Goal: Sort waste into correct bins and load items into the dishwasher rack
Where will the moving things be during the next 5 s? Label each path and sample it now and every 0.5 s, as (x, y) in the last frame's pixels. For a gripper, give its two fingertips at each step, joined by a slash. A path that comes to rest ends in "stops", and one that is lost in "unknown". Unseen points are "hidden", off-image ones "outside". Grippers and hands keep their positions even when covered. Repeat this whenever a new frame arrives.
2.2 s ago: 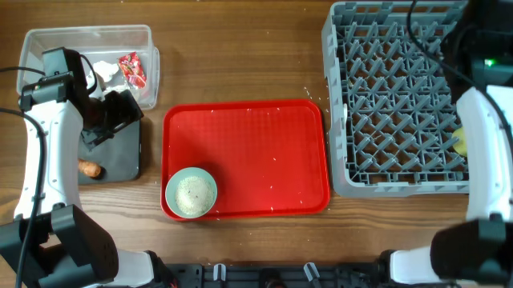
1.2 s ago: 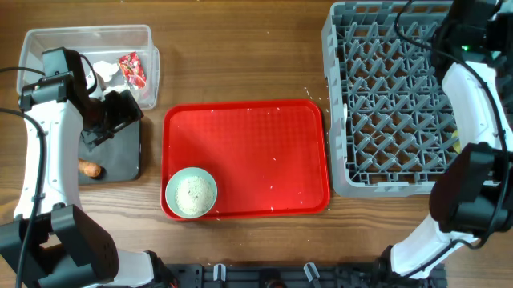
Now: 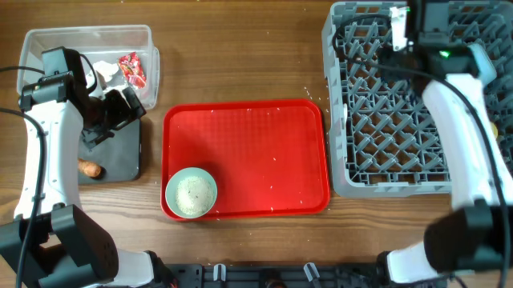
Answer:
mint green bowl: (191, 193) (191, 193) (191, 193) (193, 190) (195, 187) (163, 147) (131, 130) (123, 130) (117, 132) (101, 131) (100, 130)
white rice: (194, 195) (194, 195) (194, 195) (195, 193) (197, 190) (166, 151) (131, 134) (121, 145) (117, 159) (108, 159) (107, 158)
robot's left gripper: (110, 132)/(144, 111) (159, 151)/(197, 136) (204, 183)/(237, 179) (216, 186)/(228, 185) (219, 185)/(219, 185) (197, 149)/(197, 149) (148, 114)/(148, 114) (136, 118)/(136, 118) (110, 121)/(110, 121) (100, 120)/(100, 120) (97, 117)/(97, 117)
robot's right gripper: (385, 63)/(413, 56) (336, 100)/(364, 92) (335, 100)/(364, 93) (336, 100)/(363, 93) (336, 100)/(363, 93) (337, 100)/(363, 93) (337, 100)/(363, 94) (339, 103)/(365, 98) (341, 107)/(368, 102) stops

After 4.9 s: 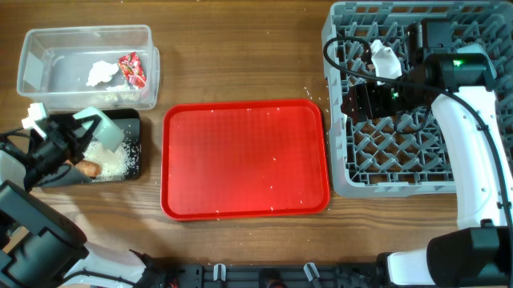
mint green bowl: (100, 130) (124, 126) (182, 124) (237, 133) (254, 130) (251, 134) (267, 114) (339, 36) (385, 49) (409, 55) (405, 62)
robot's left gripper: (98, 118)/(98, 118) (101, 117)/(101, 117) (220, 118)/(220, 118) (262, 133)/(266, 134) (184, 118)/(221, 113) (131, 137)/(167, 119) stops
robot's right gripper: (343, 109)/(369, 104) (343, 110)/(370, 104) (346, 111)/(372, 107) (346, 112)/(372, 108) (332, 99)/(361, 96) (269, 117)/(294, 113) (276, 134)/(276, 134) (423, 25)/(424, 25) (426, 49)/(426, 49) (434, 51)/(435, 51) (394, 70)/(414, 63)

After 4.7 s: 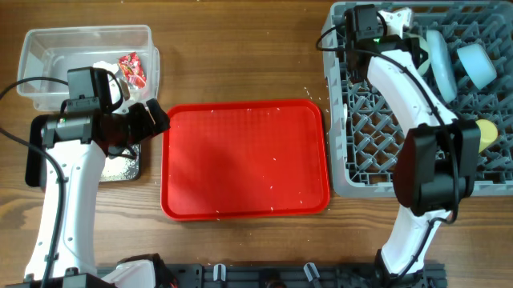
mint green bowl: (413, 55) (400, 67) (386, 78) (376, 87) stops
robot's left gripper: (132, 138)/(167, 119) (132, 138)/(167, 119) (132, 138)/(167, 119) (157, 130)/(194, 118) (149, 165)/(189, 153) (131, 164)/(176, 159) stops
robot's right gripper: (426, 56)/(426, 56) (385, 70)/(407, 64) (359, 67)/(389, 65) (366, 72)/(405, 81) (367, 101)/(407, 108) (371, 151)/(416, 152) (369, 149)/(412, 152) (381, 163)/(430, 161) (379, 145)/(427, 142) (373, 146)/(417, 148) (370, 147)/(415, 147)

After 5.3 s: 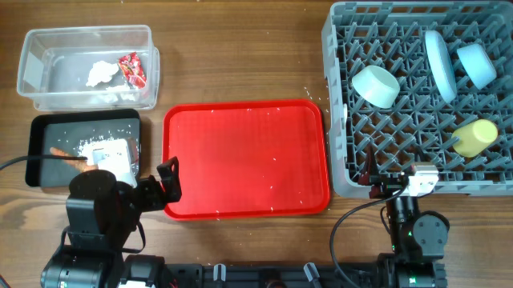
robot's left gripper: (131, 166)/(176, 160) (126, 169)/(171, 163) (136, 156)/(175, 153) stops

